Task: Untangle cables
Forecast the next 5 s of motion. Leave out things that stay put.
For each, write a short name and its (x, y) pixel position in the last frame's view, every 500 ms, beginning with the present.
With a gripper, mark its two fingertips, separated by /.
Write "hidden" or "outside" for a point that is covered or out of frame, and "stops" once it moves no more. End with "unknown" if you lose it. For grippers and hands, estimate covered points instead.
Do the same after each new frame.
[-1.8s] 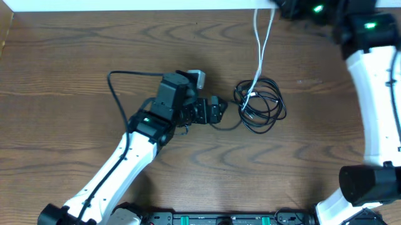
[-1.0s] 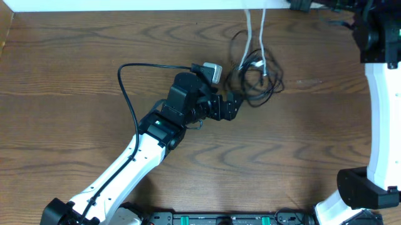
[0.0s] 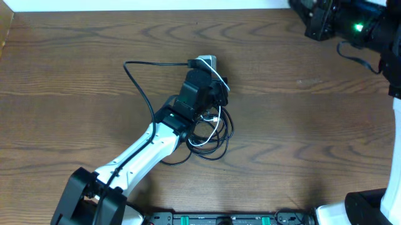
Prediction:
white cable: (212, 106) (192, 97) (187, 96) (181, 97) (170, 89) (154, 89) (174, 93) (199, 96) (210, 102) (211, 103) (219, 98)
long black cable: (206, 136) (201, 133) (200, 133) (210, 128) (244, 100) (262, 92) (254, 98) (253, 101) (249, 107) (238, 114) (249, 107)
short black cable: (210, 134) (206, 131) (205, 130) (215, 125) (249, 97) (267, 89) (259, 95) (258, 98) (252, 105) (240, 114) (249, 107)
robot's left gripper: (225, 79)/(226, 79) (202, 57)/(203, 57) (198, 61)/(199, 61) (178, 67)/(179, 66) (157, 89)/(158, 89) (117, 87)/(118, 86) (158, 91)/(161, 88) (184, 100)/(201, 88) (191, 97)/(210, 87) (193, 98)/(212, 88) (205, 101)/(221, 96)
robot's right gripper: (295, 3)/(295, 3) (271, 73)/(286, 74) (224, 119)/(243, 114) (228, 124)/(237, 120) (274, 80)/(274, 80) (283, 83)/(283, 83) (250, 85)/(265, 85) (233, 96)/(249, 92) (237, 108)/(237, 108) (234, 93)/(234, 93) (240, 79)/(240, 79)

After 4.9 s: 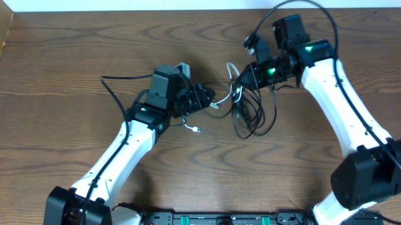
white cable: (218, 99) (223, 95) (223, 95) (219, 96) (216, 98) (216, 98) (216, 98) (219, 92) (228, 76) (249, 89) (351, 70)
long black cable: (249, 108) (248, 103) (247, 99) (243, 95) (241, 96) (241, 99) (240, 99) (239, 94) (237, 79) (231, 89) (232, 92)
short black cable: (249, 108) (248, 103) (246, 97) (241, 93) (239, 94) (238, 97) (238, 97) (237, 91) (235, 75) (228, 87) (229, 91)
robot's left gripper: (201, 99)/(215, 93) (211, 106)/(235, 101) (230, 103)/(232, 103) (224, 88)/(225, 88) (220, 97)/(221, 97) (219, 101)/(220, 101) (219, 101)/(220, 101) (214, 98)/(215, 98) (229, 75)/(229, 75) (214, 93)/(215, 93) (211, 99)/(213, 99)
robot's right gripper: (239, 80)/(239, 80) (242, 78)/(242, 78) (241, 86)/(241, 86) (241, 104)/(241, 104) (232, 92)/(239, 92) (225, 79)/(230, 81) (213, 86)/(218, 88) (218, 89)/(218, 89) (234, 91)/(234, 91) (273, 80)/(273, 80) outside

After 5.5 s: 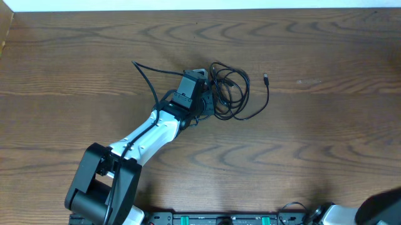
white cable: hidden (399, 96) (397, 113) (397, 124) stops
long black cable: (232, 92) (232, 92) (232, 92) (237, 94) (249, 97) (254, 101) (253, 95) (256, 97) (315, 109) (261, 91) (252, 95)
short black cable: (229, 91) (229, 91) (229, 91) (235, 92) (247, 94) (251, 97) (252, 91) (256, 91) (318, 99) (261, 85) (252, 89)
robot's left gripper: (211, 100)/(213, 100) (211, 100)/(212, 100) (211, 100)/(212, 100) (214, 99)/(215, 99) (240, 90)/(241, 90) (248, 90)/(249, 90) (254, 80)/(255, 80) (248, 75)/(248, 75) (201, 60)/(201, 59) (218, 73)/(228, 73) (231, 82)/(246, 85)
robot's right gripper: outside outside outside outside (330, 85)/(335, 89) (267, 80)/(277, 86) (250, 72)/(265, 83) (271, 88)/(271, 88) (337, 91)/(337, 91) (272, 71)/(272, 71) (253, 70)/(253, 70)

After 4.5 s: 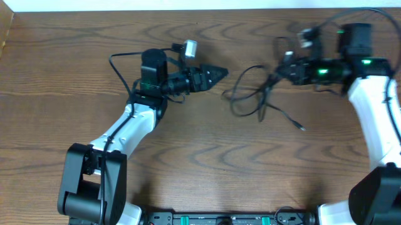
long black cable: (261, 91) (252, 95) (247, 84) (255, 83) (252, 90) (243, 93) (235, 97) (227, 101) (232, 101) (265, 94) (261, 84)
short black cable: (261, 85) (252, 89) (251, 77) (269, 79) (270, 86) (259, 93) (248, 98) (237, 102) (243, 101) (285, 91) (283, 79)
robot's left gripper: (218, 73)/(228, 73) (231, 82)/(246, 85) (226, 98)/(227, 98) (181, 89)/(182, 89) (161, 93)/(162, 92) (157, 91)/(158, 91) (201, 83)/(202, 83) (203, 82)/(203, 82) (203, 78)/(204, 78) (171, 91)/(172, 91) (139, 88)/(140, 87)
robot's right gripper: (272, 71)/(272, 71) (253, 70)/(253, 70) (258, 58)/(258, 58) (331, 61)/(331, 61) (348, 74)/(348, 74) (350, 75)/(351, 76) (299, 78)/(318, 88) (257, 98)/(276, 105) (272, 105)/(273, 105) (333, 87)/(333, 87) (320, 71)/(320, 71)

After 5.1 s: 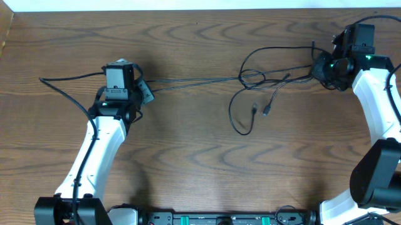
long black cable: (260, 83) (323, 80) (232, 94) (220, 99) (213, 101) (199, 99) (182, 97) (175, 93) (182, 87) (181, 80) (177, 74)
short black cable: (283, 76) (326, 79) (235, 89) (223, 94) (218, 99) (220, 97) (223, 92) (222, 93) (214, 100) stops
robot's left gripper: (137, 90)/(138, 89) (126, 89)/(128, 88) (153, 86)/(166, 79) (167, 92)/(187, 84) (189, 98)/(213, 97) (195, 102)/(196, 102) (165, 75)/(166, 74) (173, 69)/(174, 69) (197, 61)/(198, 61) (189, 48)/(190, 48) (177, 41)/(178, 41)
robot's right gripper: (319, 71)/(319, 71) (339, 72)/(339, 72) (237, 84)/(237, 84) (229, 75)/(229, 75) (221, 76)/(221, 76) (242, 74)/(242, 74) (295, 78)/(295, 78) (250, 75)/(269, 77) (222, 83)/(244, 78) (216, 105)/(232, 84) (217, 107)/(235, 89)

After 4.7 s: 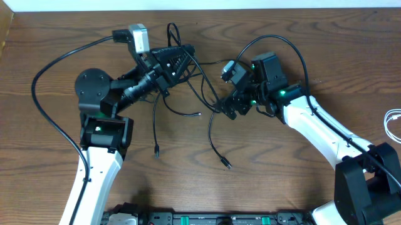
long black cable: (179, 76) (175, 72) (172, 68) (156, 82) (160, 91) (161, 108) (161, 130) (163, 142) (164, 139) stops
short black cable: (211, 100) (214, 98) (217, 96) (218, 96) (218, 94) (219, 88) stops
robot's left gripper: (191, 47)/(191, 48) (178, 41)/(178, 41) (178, 49)/(178, 51) (152, 44)/(152, 45) (150, 49)/(150, 49) (150, 74)/(151, 74) (159, 114)/(160, 113) (152, 129)/(152, 128) (162, 120)/(163, 119) stops
robot's right gripper: (215, 105)/(233, 84) (213, 107)/(231, 91) (239, 106)/(252, 111) (241, 98)/(260, 109) (217, 100)/(226, 107) (267, 88)/(267, 88) (272, 80)/(283, 84) (212, 107)/(228, 104) (202, 103)/(217, 101) (196, 110)/(213, 109) (195, 110)/(210, 111)

